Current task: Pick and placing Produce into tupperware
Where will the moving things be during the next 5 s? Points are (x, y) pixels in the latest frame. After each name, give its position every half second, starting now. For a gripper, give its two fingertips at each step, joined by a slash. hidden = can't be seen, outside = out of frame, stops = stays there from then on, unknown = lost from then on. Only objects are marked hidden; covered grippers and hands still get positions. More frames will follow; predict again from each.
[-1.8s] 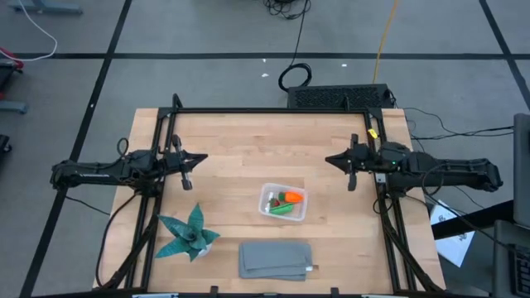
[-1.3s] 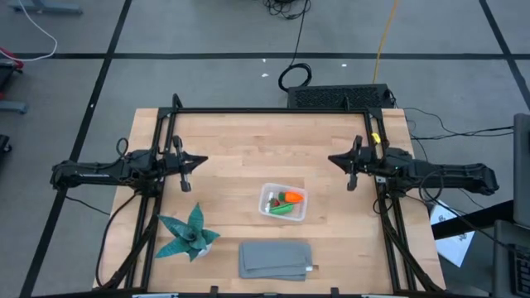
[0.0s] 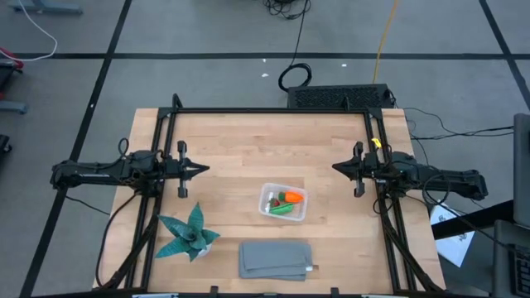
robot's left gripper: (209, 168)/(209, 168) (209, 168)/(209, 168) (210, 168)/(210, 168) (209, 164)/(209, 164) (220, 154)/(220, 154) (249, 158)/(249, 158) (262, 161)/(262, 161) (267, 173)/(267, 173) (272, 180)/(272, 180) (271, 183)/(271, 183) (270, 185)/(270, 185)

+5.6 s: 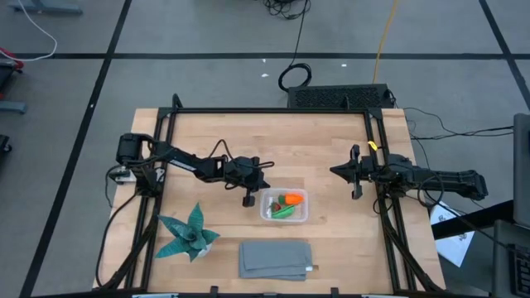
robot's left gripper: (270, 187)/(270, 187) (270, 188)/(270, 188) (269, 188)/(269, 188) (269, 175)/(269, 175) (250, 186)/(250, 186) (234, 182)/(234, 182) (227, 184)/(227, 184) (220, 185)/(220, 185) (216, 185)/(216, 185) (211, 179)/(211, 179) (205, 181)/(205, 181)

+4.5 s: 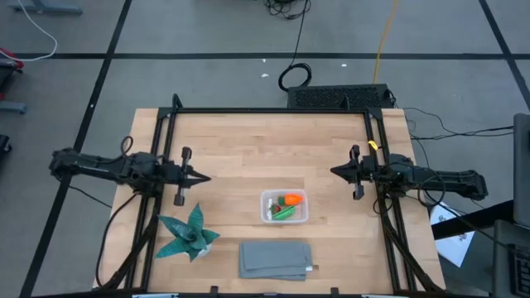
robot's left gripper: (211, 179)/(211, 179) (205, 181)/(205, 181) (206, 182)/(206, 182) (206, 183)/(206, 183) (206, 188)/(206, 188) (207, 194)/(207, 194) stops

